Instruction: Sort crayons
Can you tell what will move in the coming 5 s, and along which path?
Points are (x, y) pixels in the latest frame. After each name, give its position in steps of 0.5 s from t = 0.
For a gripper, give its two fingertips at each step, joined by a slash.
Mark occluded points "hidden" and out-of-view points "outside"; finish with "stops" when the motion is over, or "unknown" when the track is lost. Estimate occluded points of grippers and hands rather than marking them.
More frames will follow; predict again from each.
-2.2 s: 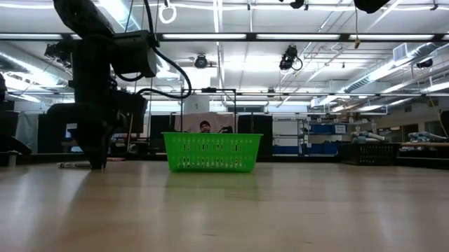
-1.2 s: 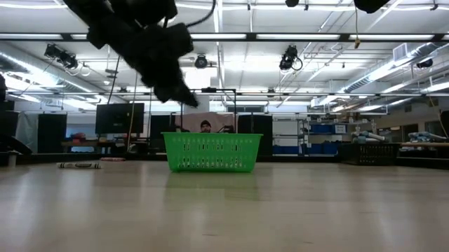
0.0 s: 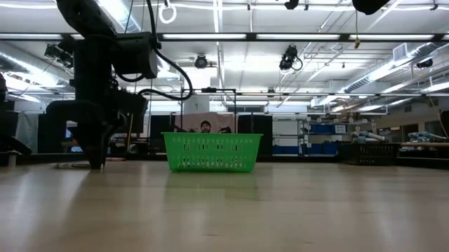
black crayon: (77, 166) (125, 138) (200, 97) hidden hidden hidden hidden hidden hidden hidden hidden
robot's left gripper: (104, 167)/(102, 168) (136, 132)/(135, 132) (229, 99)/(230, 99) (210, 111)/(211, 108) (155, 12)/outside (145, 3)/outside (138, 12)/(132, 6) (128, 5)/outside (127, 5)/outside (128, 0)/outside outside
robot's right gripper: outside outside outside outside outside (228, 108)/(236, 111) (228, 142)/(236, 143) (234, 154)/(243, 155) (214, 140)/(220, 143) (226, 142)/(226, 142) (227, 156)/(227, 156)

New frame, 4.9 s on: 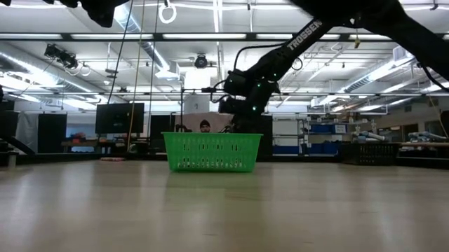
pink crayon: hidden hidden (272, 161) (303, 162) (307, 162) (307, 162) (298, 162) (297, 162) (297, 139) (411, 31) hidden
red crayon: hidden hidden (259, 162) (281, 162) (288, 162) stops
robot's left gripper: outside (134, 10)/outside (147, 16)/(138, 2) (144, 19)/(133, 6) (140, 13)/outside (140, 12)/outside outside outside outside outside outside
robot's right gripper: (227, 151)/(227, 151) (225, 157)/(225, 157) (239, 156)/(239, 156) (309, 155)/(314, 153) (314, 159)/(323, 158) (302, 149)/(314, 148) (294, 163)/(305, 163) (295, 163)/(298, 163) (292, 141)/(294, 141) (440, 22)/(439, 25) outside

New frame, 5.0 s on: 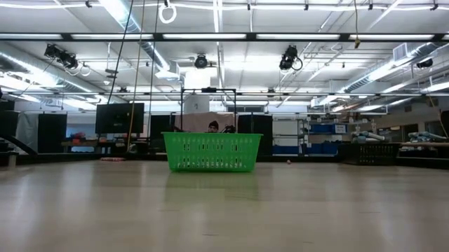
red crayon: (288, 162) (288, 162) (288, 162) (288, 162) (285, 162) (281, 162) (276, 162) (273, 162) (274, 161) (283, 99) hidden
robot's right gripper: outside outside (305, 77)/(314, 76) (287, 155)/(297, 152) (277, 160)/(288, 159) (269, 155)/(279, 157) (268, 154)/(278, 156) (270, 163)/(278, 164) (271, 161)/(273, 161) (278, 101)/(280, 102) outside

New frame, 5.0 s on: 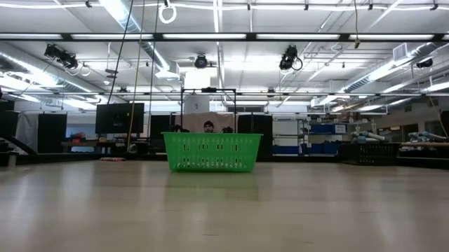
robot's right gripper: outside outside outside (375, 51)/(379, 66) (226, 66)/(233, 69) (207, 134)/(216, 136) (225, 151)/(238, 153) (224, 159)/(238, 159) (229, 166)/(242, 166) (228, 166)/(235, 166) (235, 159)/(238, 159)

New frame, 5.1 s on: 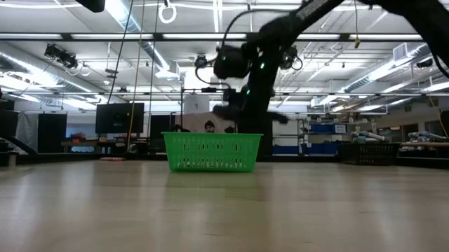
pink crayon: hidden hidden hidden hidden hidden hidden hidden (430, 195) (390, 219) (398, 213) (410, 204)
robot's right gripper: (242, 150)/(245, 150) (337, 120)/(340, 119) (403, 149)/(416, 141) outside outside outside outside outside (349, 231)/(348, 232) (381, 128)/(381, 130) (427, 150)/(439, 162)

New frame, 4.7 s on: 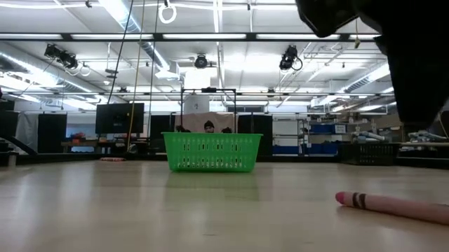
pink crayon: (404, 208) (414, 201) (418, 196) (422, 192) (424, 190) hidden hidden hidden hidden hidden hidden
robot's left gripper: outside outside outside outside outside outside outside outside (138, 80)/(141, 75) (120, 126)/(132, 124) (119, 148)/(128, 147)
robot's right gripper: (416, 124)/(421, 129) (438, 192)/outside (441, 216)/(448, 213) (447, 214)/(448, 213) outside outside outside outside (295, 18)/(305, 21) (243, 57)/(252, 57) (233, 58)/(241, 57)

